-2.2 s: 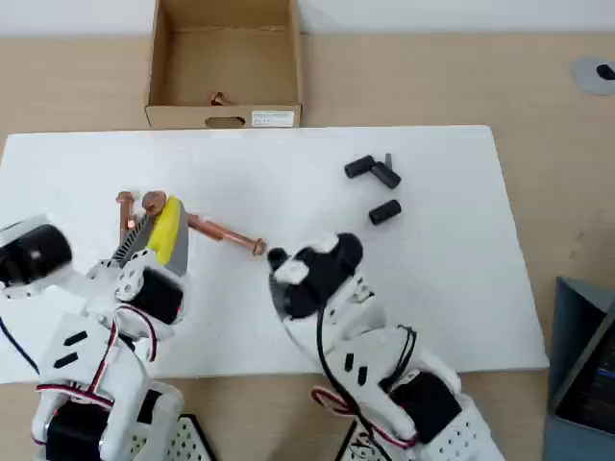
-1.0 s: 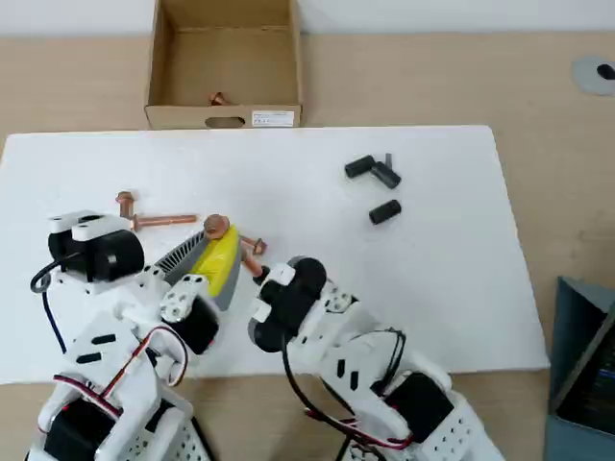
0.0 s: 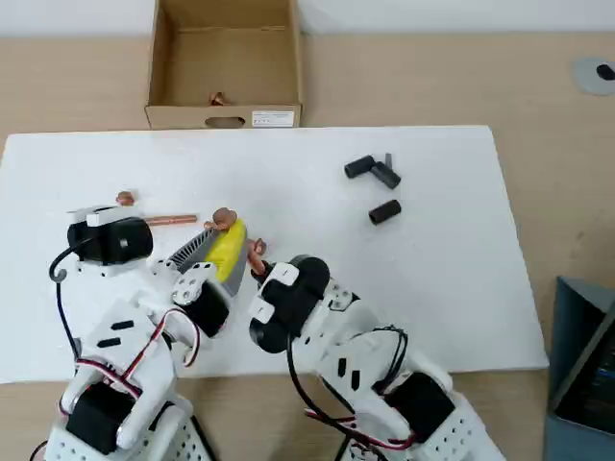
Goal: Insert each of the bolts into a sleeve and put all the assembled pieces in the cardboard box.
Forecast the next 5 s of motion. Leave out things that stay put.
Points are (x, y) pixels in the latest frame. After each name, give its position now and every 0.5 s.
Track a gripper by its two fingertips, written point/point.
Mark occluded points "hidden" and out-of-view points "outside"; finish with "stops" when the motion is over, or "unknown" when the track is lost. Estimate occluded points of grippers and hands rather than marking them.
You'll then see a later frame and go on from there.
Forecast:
copper bolt: (241, 245) (250, 268) (259, 271) (266, 277) (283, 271) (302, 220) (318, 144) (294, 102) (277, 83) (273, 92) (273, 95)
left gripper: (217, 228)/(238, 220) (228, 259)/(247, 253) (238, 261)/(259, 259) (238, 265)/(269, 266) (196, 248)/(214, 249) (157, 253)/(164, 253) (135, 283)/(145, 281) stops
right gripper: (263, 290)/(281, 274) (264, 291)/(282, 275) (265, 292)/(282, 275) (266, 293)/(283, 276) (281, 285)/(298, 269) (299, 235)/(317, 220) (313, 158)/(332, 147) (289, 115)/(307, 105) (272, 94)/(289, 85) (266, 101)/(287, 91) (273, 103)/(300, 90)

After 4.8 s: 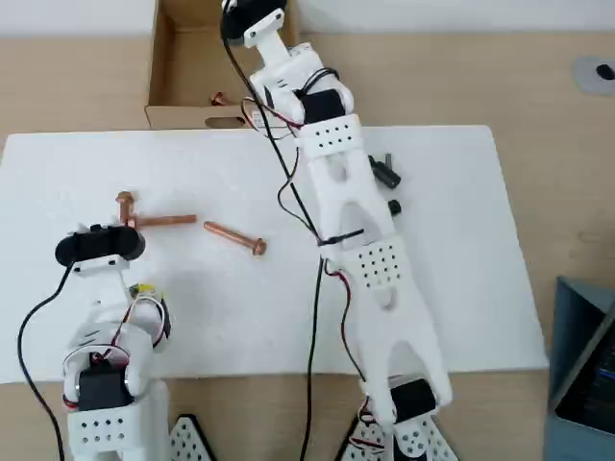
black sleeve: (359, 166) (359, 166) (359, 166) (359, 166) (359, 166) (359, 166) (359, 166) (357, 165) (357, 165) (360, 168) (370, 182)
left gripper: (135, 287)/(145, 285) (135, 287)/(145, 285) (135, 287)/(145, 285) (135, 287)/(145, 285) (135, 287)/(145, 285) (135, 287)/(145, 285) (135, 287)/(145, 285) (135, 287)/(145, 285) (135, 287)/(145, 285) (135, 287)/(145, 285) (128, 277)/(138, 274)
right gripper: (263, 101)/(290, 87) (288, 105)/(314, 93) (312, 110)/(337, 98) (338, 123)/(362, 112) (366, 165)/(389, 150) (374, 181)/(396, 165) (377, 185)/(396, 167) (381, 183)/(394, 168) (386, 176)/(401, 161) (404, 178)/(421, 165) (402, 242)/(420, 232)

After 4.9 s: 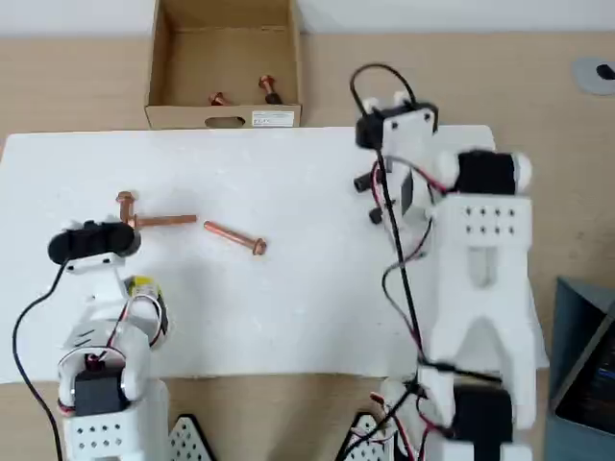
copper bolt: (125, 223) (125, 223) (125, 223) (125, 223) (125, 223) (123, 223) (123, 222) (117, 189) (121, 211) (129, 241) (142, 239)
black sleeve: (368, 180) (377, 194) stops
left gripper: (131, 280)/(140, 278) (111, 250)/(123, 247) (92, 217)/(105, 216) (89, 207)/(111, 209) (105, 205)/(131, 204) (113, 209)/(134, 207) (116, 209)/(131, 208) (109, 175)/(125, 174) (111, 188)/(130, 187) (115, 217)/(137, 213) (118, 225)/(140, 216)
right gripper: (403, 237)/(421, 227) (398, 267)/(417, 257) (397, 270)/(416, 260) (395, 274)/(414, 265) (395, 273)/(414, 263) (395, 273)/(414, 263) (395, 272)/(414, 262) (401, 261)/(421, 252) (407, 257)/(428, 249) (407, 255)/(428, 249) (375, 256)/(396, 248)

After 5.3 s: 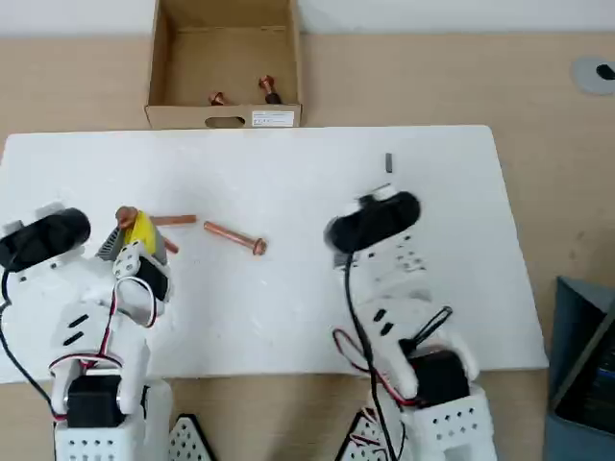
copper bolt: (150, 232) (201, 223) (236, 225) (241, 228) (245, 231) (250, 235) (269, 255) (280, 269) (291, 266) (302, 260) hidden
left gripper: (122, 224)/(141, 212) (171, 213)/(192, 203) (206, 211)/(228, 202) (210, 212)/(232, 204) (214, 216)/(236, 207) (219, 222)/(242, 213) (243, 243)/(265, 236) (254, 250)/(288, 247) (214, 236)/(240, 232) (163, 218)/(174, 213) (145, 238)/(155, 234)
right gripper: (343, 258)/(363, 247) (305, 266)/(322, 250) (280, 274)/(296, 255) (277, 272)/(293, 254) (276, 272)/(292, 253) (276, 273)/(292, 254) (276, 274)/(292, 255) (277, 281)/(294, 262) (286, 279)/(303, 260) (298, 274)/(315, 255) (296, 198)/(314, 182)

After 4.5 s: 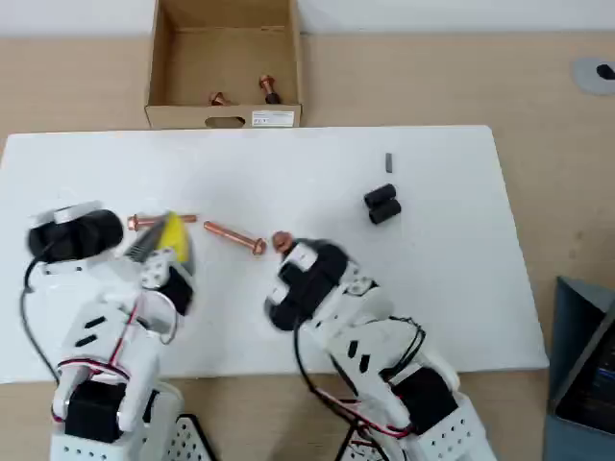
copper bolt: (272, 97) hidden hidden hidden hidden hidden hidden (259, 99) stops
copper bolt: (302, 260) hidden hidden hidden hidden hidden hidden (282, 99) stops
left gripper: (163, 218)/(174, 213) (145, 238)/(155, 234) (126, 258)/(136, 255) stops
right gripper: (298, 274)/(315, 255) (296, 198)/(314, 182) (293, 122)/(312, 109) (284, 115)/(306, 102) (276, 107)/(299, 95) (267, 100)/(292, 87) (290, 105)/(314, 93) (317, 107)/(341, 97) (358, 113)/(383, 106) (377, 163)/(404, 163) (361, 189)/(395, 193)

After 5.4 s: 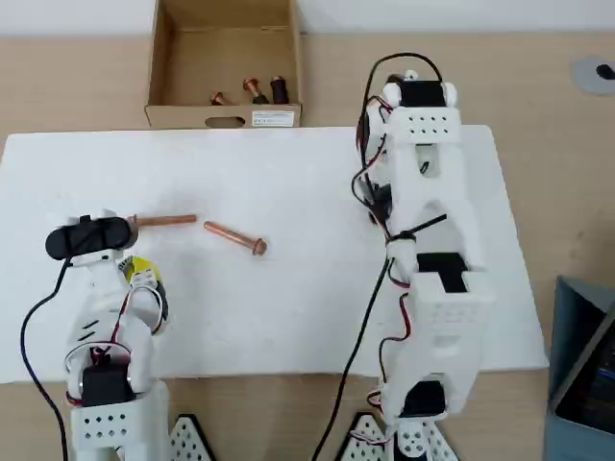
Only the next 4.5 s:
black sleeve: (380, 196) (380, 196) (380, 196) (380, 196) (381, 197) (379, 194) (370, 180) stops
black sleeve: (384, 212) (384, 212) (385, 213) (386, 216) (386, 217) (384, 208) (385, 181) (392, 199) (411, 252) (421, 261)
left gripper: (127, 260)/(137, 257) (127, 260)/(137, 257) (127, 260)/(137, 257) (127, 260)/(137, 257) (127, 260)/(137, 257) (127, 260)/(137, 257) (127, 260)/(137, 257) (126, 261)/(137, 258) (124, 259)/(135, 256) (114, 235)/(128, 232)
right gripper: (364, 194)/(397, 203) (364, 195)/(397, 207) (364, 195)/(397, 211) (365, 198)/(397, 217) (369, 202)/(396, 220) (375, 201)/(395, 213) (375, 175)/(395, 186) (381, 192)/(402, 203) (402, 252)/(424, 261) (408, 264)/(430, 270)

